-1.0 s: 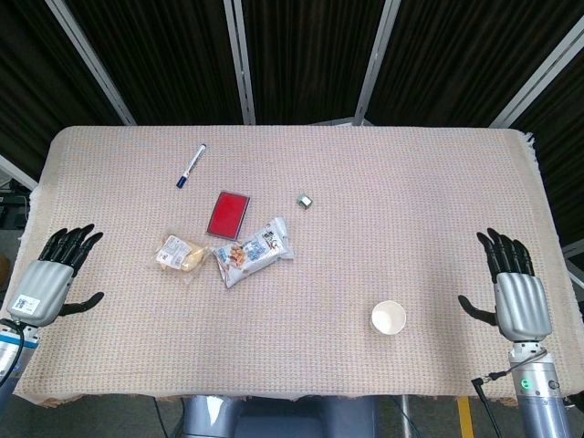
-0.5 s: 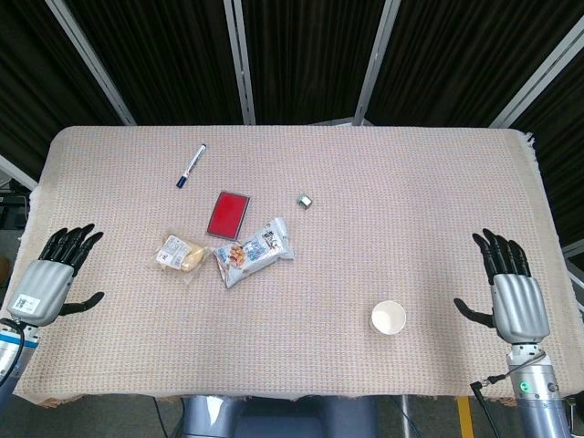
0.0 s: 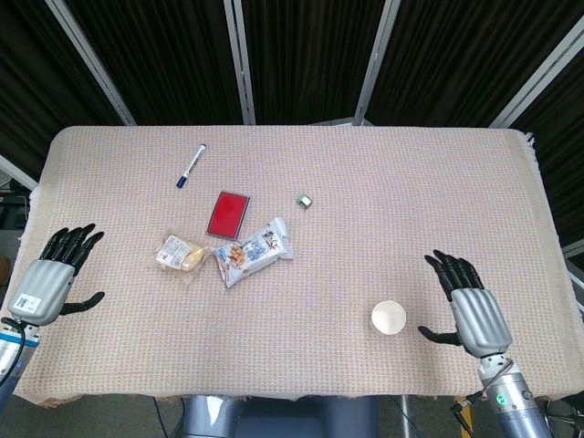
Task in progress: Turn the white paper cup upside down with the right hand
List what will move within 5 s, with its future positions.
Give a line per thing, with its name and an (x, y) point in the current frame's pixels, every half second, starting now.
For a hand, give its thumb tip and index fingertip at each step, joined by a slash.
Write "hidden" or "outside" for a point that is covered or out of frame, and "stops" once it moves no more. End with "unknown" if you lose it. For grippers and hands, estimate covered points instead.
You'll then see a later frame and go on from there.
white paper cup: (388, 318) (388, 318) (388, 318) (388, 318) (385, 316) (373, 303) (360, 284) (374, 281) (383, 277) (385, 278) (380, 274)
right robot hand: (420, 328)/(426, 256) (390, 341)/(386, 282) (374, 343)/(368, 295) (376, 334)/(372, 302) (375, 328)/(372, 303) (365, 313)/(363, 291) (353, 294)/(351, 273) (375, 287)/(375, 268) (381, 293)/(382, 255) (377, 294)/(376, 264) (372, 287)/(373, 261)

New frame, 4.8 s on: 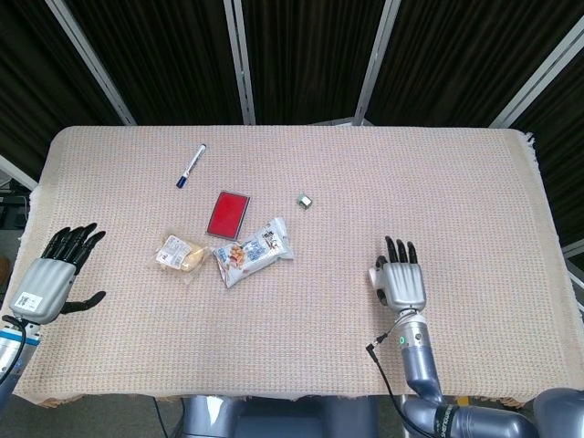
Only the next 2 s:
white paper cup: (386, 277) (371, 268) (361, 266) (363, 273) (368, 276)
right robot hand: (379, 291)/(378, 266) (362, 280)/(366, 255) (351, 275)/(359, 252) (358, 281)/(370, 256) (370, 284)/(386, 253)

